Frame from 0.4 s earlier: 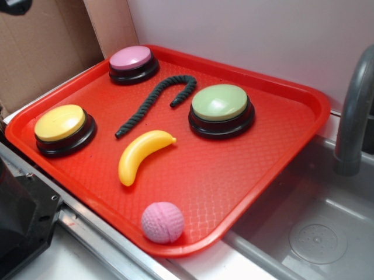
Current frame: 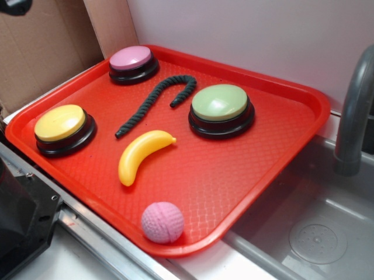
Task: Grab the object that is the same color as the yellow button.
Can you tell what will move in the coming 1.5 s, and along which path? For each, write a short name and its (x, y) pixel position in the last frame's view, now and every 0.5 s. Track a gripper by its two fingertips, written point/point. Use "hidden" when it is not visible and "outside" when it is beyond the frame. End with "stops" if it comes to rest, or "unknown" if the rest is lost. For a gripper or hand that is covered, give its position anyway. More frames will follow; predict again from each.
robot's right gripper: outside/(18, 13) (34, 53)/(75, 60) (94, 115)/(136, 122) (123, 144)/(163, 152)

